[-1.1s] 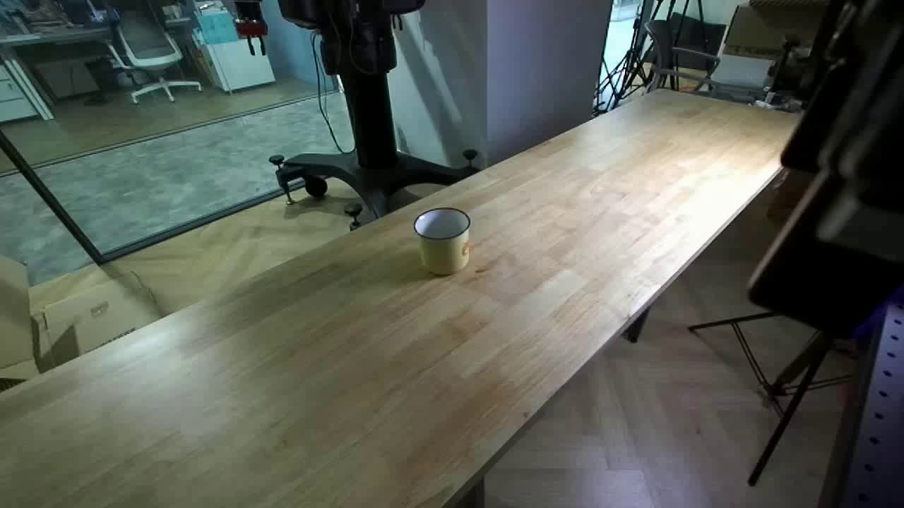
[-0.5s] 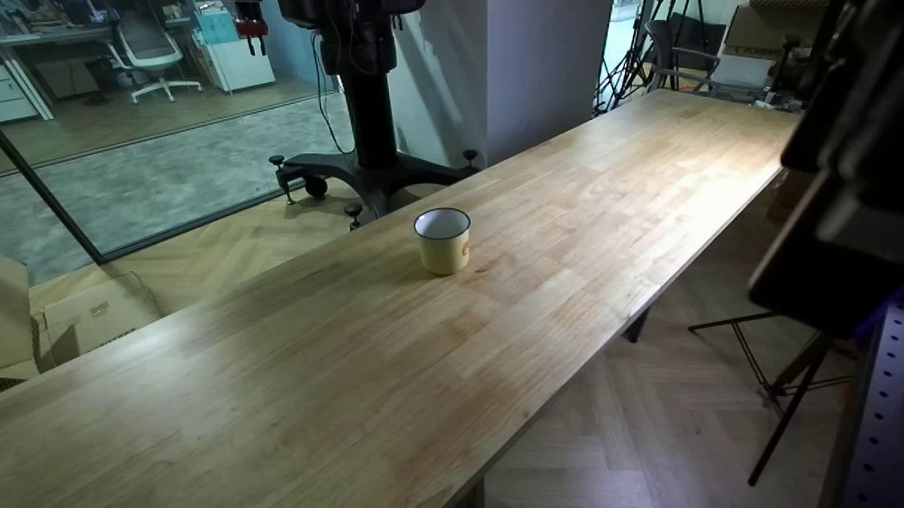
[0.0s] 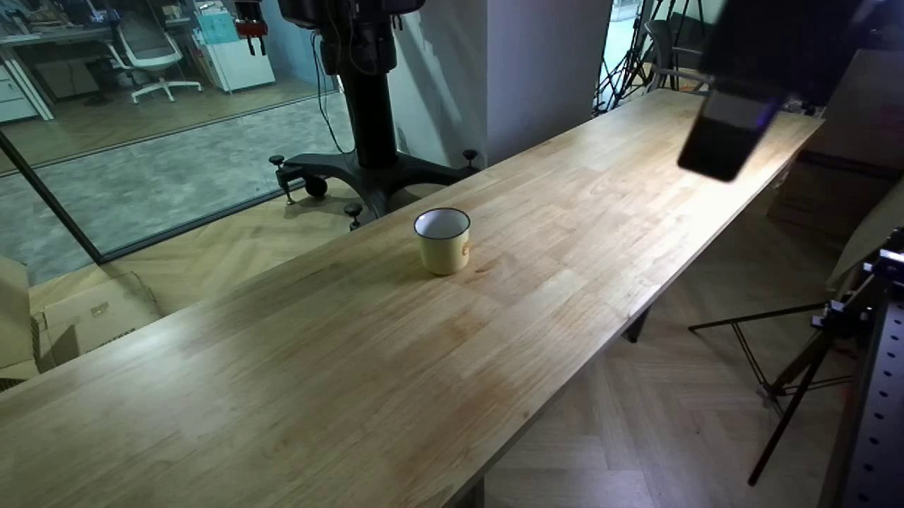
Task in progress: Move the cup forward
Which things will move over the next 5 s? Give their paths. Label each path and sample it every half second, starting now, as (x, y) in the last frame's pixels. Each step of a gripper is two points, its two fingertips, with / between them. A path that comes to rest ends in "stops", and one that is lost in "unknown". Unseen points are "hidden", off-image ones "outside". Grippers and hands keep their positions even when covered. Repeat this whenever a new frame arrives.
gripper: (760, 79)/(707, 159) outside/(668, 16) outside/(677, 20) (711, 36)/(665, 49) (645, 97)/(603, 105) (639, 106)/(598, 116) (577, 126)/(541, 144) (504, 157)/(470, 176) (492, 165)/(461, 186) (481, 188)/(450, 212) (489, 198)/(460, 222)

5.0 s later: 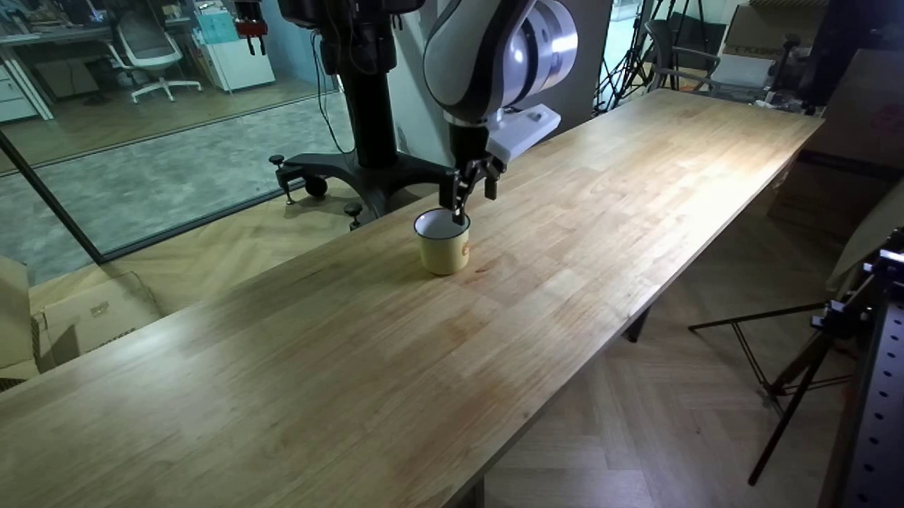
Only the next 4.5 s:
yellow enamel cup: (442, 241) (443, 241) (443, 241) (443, 242) (441, 245) (444, 266) (447, 287) (452, 306) (459, 316) (460, 317)
gripper: (489, 198)/(460, 222) (487, 212)/(467, 229) (471, 220)/(466, 225) (454, 215)/(450, 218) (451, 217)/(448, 219) (468, 235)/(465, 237) (480, 252)/(476, 253) (480, 292)/(475, 292) (491, 297)/(487, 297) (507, 294)/(484, 297)

